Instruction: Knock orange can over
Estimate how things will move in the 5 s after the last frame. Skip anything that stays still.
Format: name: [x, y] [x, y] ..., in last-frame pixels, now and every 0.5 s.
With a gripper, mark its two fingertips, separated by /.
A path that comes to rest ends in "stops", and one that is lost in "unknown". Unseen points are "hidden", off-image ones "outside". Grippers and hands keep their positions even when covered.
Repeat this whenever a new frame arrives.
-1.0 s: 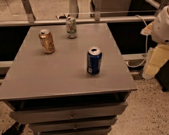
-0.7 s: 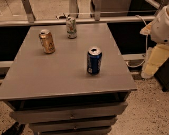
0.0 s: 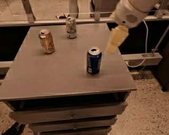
orange can: [47, 42] [47, 42] [47, 42] [47, 42] [47, 42] [47, 42] [47, 42] [47, 42] [46, 41] [51, 39] [64, 31]
gripper: [108, 55]/[110, 17] [90, 46]/[97, 11] [74, 47]/[87, 15] [68, 45]/[82, 16] [63, 46]/[78, 18] [53, 47]/[68, 22] [46, 49]/[63, 26] [40, 48]/[54, 30] [37, 46]/[44, 36] [42, 43]/[48, 34] [56, 37]/[61, 27]

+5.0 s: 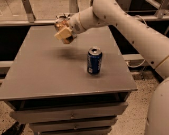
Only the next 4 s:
orange can: [64, 31] [73, 35] [76, 40] [75, 45] [75, 46] [74, 47] stops
gripper: [56, 37]/[61, 27] [68, 42]/[71, 32] [72, 49]/[74, 38] [72, 54]/[74, 42] [72, 55]/[74, 43] [71, 59]/[74, 40] [75, 58]/[79, 35] [80, 53]/[87, 29] [85, 49]/[95, 24]

